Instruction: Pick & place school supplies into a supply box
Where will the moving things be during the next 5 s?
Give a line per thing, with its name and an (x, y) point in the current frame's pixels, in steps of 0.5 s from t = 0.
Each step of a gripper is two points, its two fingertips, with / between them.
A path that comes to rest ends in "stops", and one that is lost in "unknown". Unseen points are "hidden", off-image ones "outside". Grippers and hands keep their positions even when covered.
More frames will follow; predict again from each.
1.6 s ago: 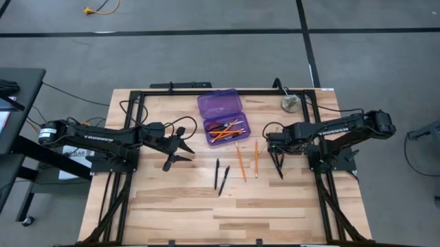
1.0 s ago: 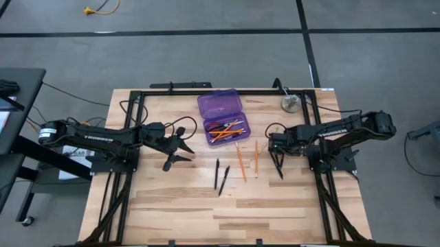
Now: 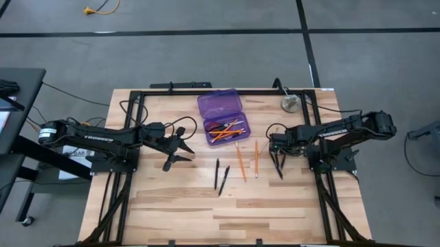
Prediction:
black pen: (285, 155) (287, 155) (289, 154) (286, 146) (274, 127) (259, 113) (236, 121) (227, 125) (228, 128) stops
robot's right gripper: (284, 152)/(287, 152) (286, 152)/(288, 152) (289, 152)/(290, 152) (289, 149)/(289, 149) (276, 129)/(277, 129) (256, 106)/(256, 106) (227, 110)/(227, 110) (228, 124)/(228, 124) (225, 129)/(225, 125) (248, 134)/(251, 128) (264, 151)/(267, 148)

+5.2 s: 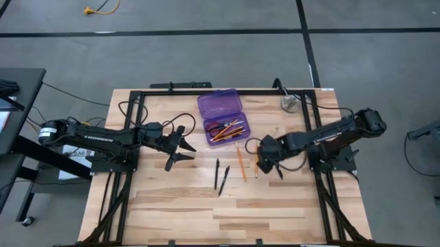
robot's right gripper: (267, 158)/(271, 154) (268, 159)/(271, 156) (271, 148)/(275, 145) stops

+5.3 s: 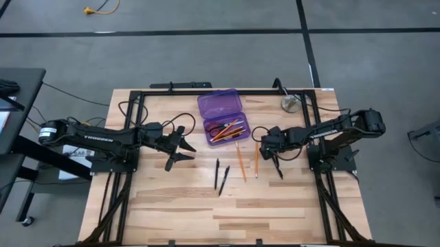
black pen: (275, 153) (276, 153) (279, 152) (282, 151) (284, 147) (275, 135) (257, 118) (241, 116) (231, 122) (228, 126) (226, 127)
robot's right gripper: (272, 148)/(277, 145) (274, 147)/(277, 146) (277, 147)/(279, 146) (279, 146)/(279, 146) (283, 142)/(283, 142) (273, 131)/(273, 131) (251, 112)/(251, 112) (235, 112)/(235, 111) (221, 124)/(221, 123) (223, 127)/(223, 124) (231, 127)/(232, 122)

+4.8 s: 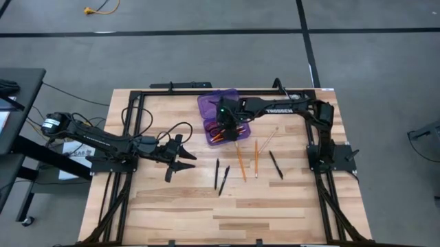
black pen: (276, 165) (276, 165) (276, 165) hidden (276, 165) (276, 165) (276, 165) (277, 164) (277, 164) (273, 160) (262, 142)
robot's left gripper: (197, 160)/(196, 166) (197, 159)/(195, 166) (199, 145)/(198, 151) stops
robot's right gripper: (224, 127)/(225, 123) (246, 138)/(248, 134) (263, 149)/(265, 145) (270, 161)/(274, 158) (272, 167)/(277, 163) (274, 162)/(280, 158) (273, 164)/(279, 160) (274, 163)/(276, 162) (274, 162)/(274, 162) (269, 159)/(269, 158) (258, 142)/(258, 142)

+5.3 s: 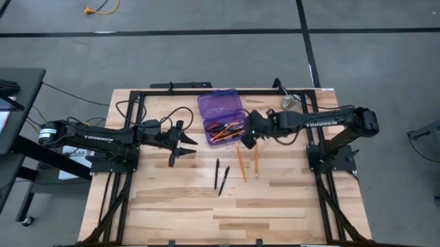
black pen: (255, 129) (249, 128) (242, 126) (236, 125) stops
robot's left gripper: (198, 145)/(197, 151) (198, 146)/(197, 152) (197, 149)/(196, 155) (196, 155)/(195, 161) (196, 154)/(195, 160) (196, 155)/(194, 162) (204, 157)/(202, 163) (214, 153)/(213, 159) (206, 150)/(209, 155) (212, 159)/(216, 163) (214, 166)/(219, 169)
robot's right gripper: (251, 128)/(251, 128) (237, 121)/(237, 121) (226, 124)/(227, 123) (226, 127)/(227, 124) (228, 123)/(230, 119) (249, 121)/(253, 117) (275, 149)/(279, 145) (268, 147)/(272, 144) (258, 153)/(261, 151) (258, 166)/(261, 163) (260, 174)/(263, 170)

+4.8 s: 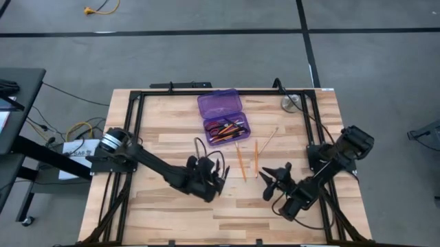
black pen: (217, 174) (217, 174) (217, 174) (217, 174) (217, 174) hidden hidden hidden hidden hidden (228, 129)
robot's left gripper: (215, 165)/(220, 168) (213, 167)/(218, 170) (212, 168)/(217, 171) (210, 169)/(214, 171) (213, 170)/(214, 170) (215, 166)/(215, 166) (219, 135)/(219, 136) (232, 124)/(232, 124) (230, 128)/(230, 129) (226, 129)/(228, 135) (221, 151)/(227, 157)

